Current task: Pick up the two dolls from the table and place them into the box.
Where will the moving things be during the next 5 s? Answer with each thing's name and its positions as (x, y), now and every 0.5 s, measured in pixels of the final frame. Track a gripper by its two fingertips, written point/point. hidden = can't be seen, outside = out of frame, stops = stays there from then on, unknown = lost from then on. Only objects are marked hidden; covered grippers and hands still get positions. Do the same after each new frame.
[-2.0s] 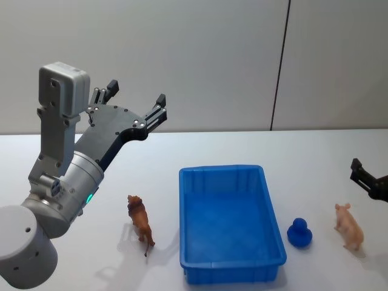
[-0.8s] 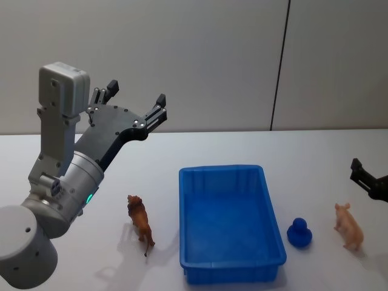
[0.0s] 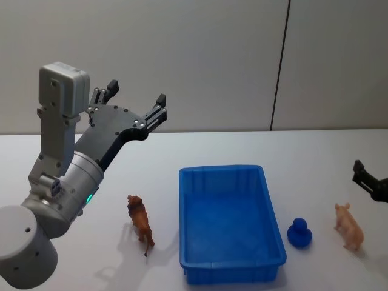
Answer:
pink toy pig: (349, 227) (349, 227) (349, 227) (349, 227) (349, 227) (348, 227) (347, 222) (345, 211) (337, 184) (307, 163) (265, 162)
robot's right gripper: (357, 167)/outside (375, 199)/outside (373, 236)/outside (355, 241)/outside (339, 239)/(374, 227) (331, 238)/(362, 228) (335, 235)/(351, 230) (338, 226)/(351, 222) (330, 193)/(344, 187) (300, 172)/(313, 165) (259, 176)/(270, 168)

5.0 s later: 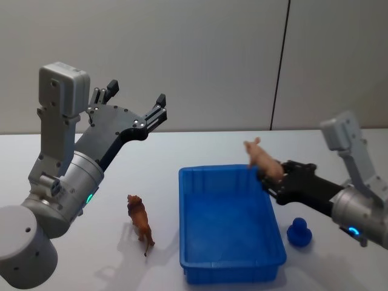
pink toy pig: (265, 162) (219, 239) (215, 246) stops
robot's right gripper: (259, 176)/(270, 168) (221, 191)/(239, 177) (215, 191)/(240, 171) (262, 168)/(289, 149) (320, 197)/(351, 179) (331, 233)/(361, 215) (330, 251)/(360, 233) (310, 248)/(338, 229) (292, 244)/(319, 225) (285, 243)/(311, 224) (287, 242)/(308, 228)

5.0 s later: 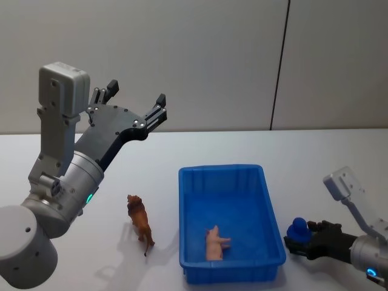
blue rubber duck: (299, 233) (300, 231) (302, 209) (293, 198) (275, 195) (258, 191) (253, 217) (244, 237) stops
robot's right gripper: (287, 242)/(308, 228) (292, 240)/(305, 231) (295, 223)/(306, 216) (290, 179)/(299, 173) (270, 164)/(276, 159) (253, 189)/(256, 186) (238, 215)/(247, 206) (231, 222)/(250, 203) (251, 185)/(274, 164) (290, 151)/(317, 140) (330, 139)/(358, 139)

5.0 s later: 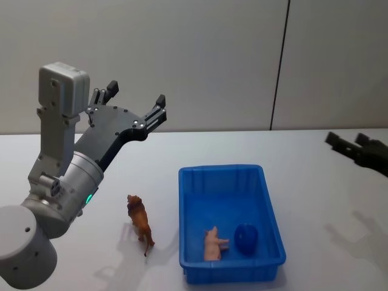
robot's left gripper: (115, 83)/(160, 97) (105, 102)/(149, 114) (98, 137)/(140, 147) (114, 173)/(152, 184) (127, 198)/(164, 208) (120, 207)/(157, 214) (118, 206)/(156, 210) (115, 212)/(153, 215) (120, 214)/(156, 215) (117, 220)/(155, 220) (122, 222)/(158, 221)
robot's right gripper: (330, 139)/(358, 139) (364, 140)/outside (375, 143)/outside (378, 144)/outside stops

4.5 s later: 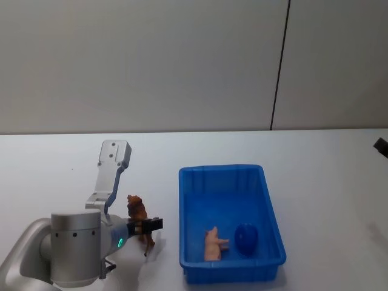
brown toy lion: (140, 221) (140, 221) (140, 221) (141, 218) (143, 208) (147, 176) (166, 156) (201, 159) (230, 194) (219, 201) (205, 192)
robot's left gripper: (117, 220)/(155, 220) (122, 222)/(158, 221) (126, 223)/(155, 222) (134, 223)/(148, 223) (135, 213)/(148, 213) (136, 178)/(150, 178) (158, 155)/(171, 157) (197, 161)/(209, 164) (225, 170)/(237, 173) (225, 170)/(251, 175) (212, 149)/(245, 157)

